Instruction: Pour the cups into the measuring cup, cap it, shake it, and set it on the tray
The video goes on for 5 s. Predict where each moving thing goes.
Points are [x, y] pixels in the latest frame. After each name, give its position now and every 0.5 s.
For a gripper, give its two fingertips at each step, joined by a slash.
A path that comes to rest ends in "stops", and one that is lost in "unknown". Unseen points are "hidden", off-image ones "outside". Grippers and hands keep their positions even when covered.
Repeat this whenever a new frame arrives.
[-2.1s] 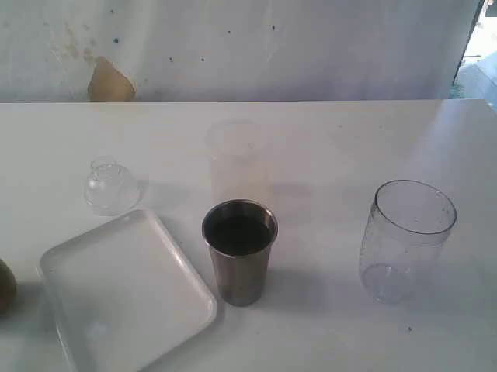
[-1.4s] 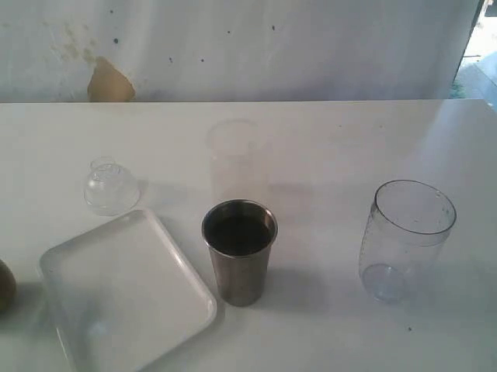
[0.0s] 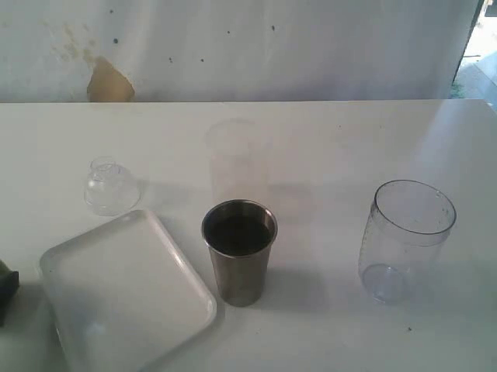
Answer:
brown wooden cup: [0, 284] [0, 284] [0, 284] [0, 284] [0, 272] [7, 210] [97, 68] [310, 68] [378, 102] [403, 120] [426, 129]
brown and gold pieces: hidden hidden hidden hidden hidden hidden hidden [303, 53] [375, 89] [402, 111] [426, 124]
robot's left gripper: outside/[15, 278] outside/[9, 281] outside/[19, 294] outside/[24, 289] outside/[26, 286] outside/[33, 235] [86, 70]/[139, 73] [307, 88]/[361, 107] [341, 116]/[387, 148] [364, 114]/[408, 155] [392, 113]/[419, 170]

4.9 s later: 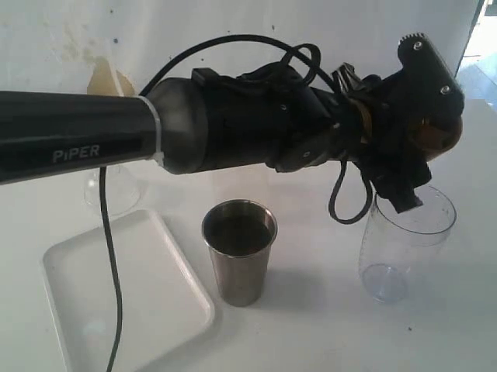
brown wooden cup: [426, 129] [426, 132] [397, 117] [400, 120] [404, 124] [408, 127] [411, 130] [414, 133] [413, 137] [413, 141] [412, 145]
brown and gold pieces: [426, 124] hidden hidden hidden hidden [415, 125] [400, 202] [385, 280] stops
robot's left gripper: [391, 114]/[421, 170] [398, 109]/[411, 171] [374, 97]/[388, 156] [388, 95]/[397, 156] [407, 97]/[396, 161] [413, 98]/[391, 159] [425, 88]/[403, 151] [428, 97]/[395, 153] [431, 112]/[389, 159] [433, 113]/[386, 154] [439, 114]/[385, 147]

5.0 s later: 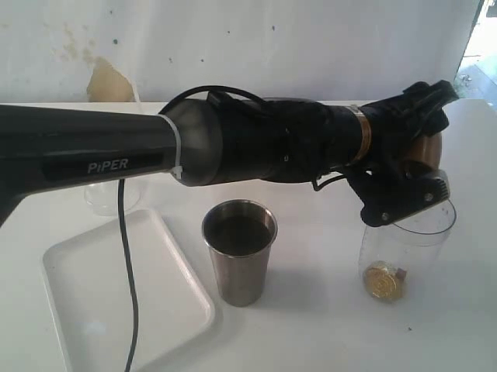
brown wooden cup: [412, 145] [417, 146] [421, 147] [426, 146] [432, 143] [418, 135] [412, 98] [421, 115] [423, 116] [422, 112] [420, 108]
brown and gold pieces: [385, 281] [387, 279] [388, 277] [389, 277] [389, 277] [385, 271] [385, 271] [385, 270] [385, 270] hidden hidden
robot's left gripper: [439, 114]/[385, 147] [449, 116]/[394, 149] [451, 118]/[393, 146] [466, 108]/[406, 137] [468, 112]/[404, 131] [453, 106]/[389, 124] [443, 61]/[378, 90] [459, 84]/[390, 105] [466, 85]/[394, 104] [465, 78]/[391, 102] [459, 70]/[383, 98]

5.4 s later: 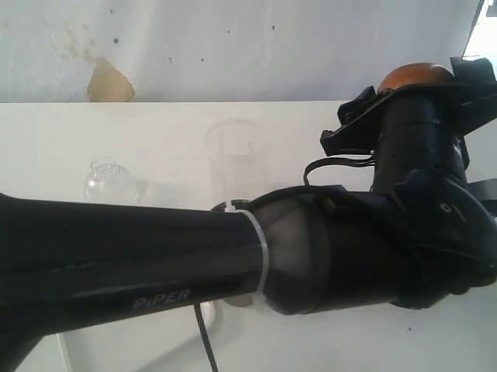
brown wooden cup: [419, 105] [414, 91] [458, 68] hidden hidden [381, 115] hidden hidden [23, 184] [28, 195] [28, 195]
robot's left gripper: [452, 66]/[375, 94] [419, 43]/[374, 102] [418, 37]/[437, 110] outside outside [474, 90]/[485, 224] outside/[202, 38] outside/[8, 119] [17, 202]/[60, 201] [9, 200]/[66, 201] outside/[48, 151]

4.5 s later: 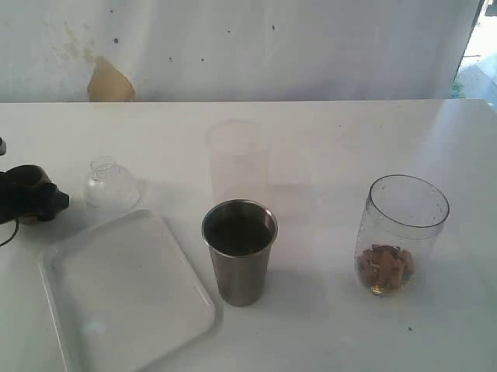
clear domed lid: [112, 187] [112, 187] [112, 187] [112, 187] [112, 187] [112, 187] [112, 187] [108, 190] [113, 194] [117, 235] [119, 273]
robot's left gripper: [9, 200]/[66, 201] outside/[48, 151] outside outside outside [3, 102]/[37, 95] [88, 147]/[130, 156] [94, 170]/[121, 174] [96, 138]/[123, 147] [85, 235]/[113, 248] [104, 236]/[131, 249]

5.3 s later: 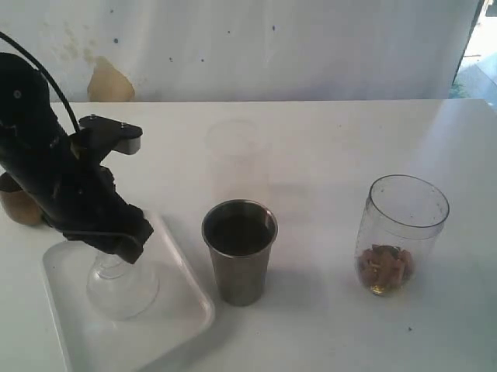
robot's left gripper: [101, 238]/[139, 256] [113, 233]/[117, 236] [84, 222]/[84, 222] [89, 199]/[89, 199] [32, 195]/[32, 195] [15, 196]/[15, 196] outside outside outside outside outside

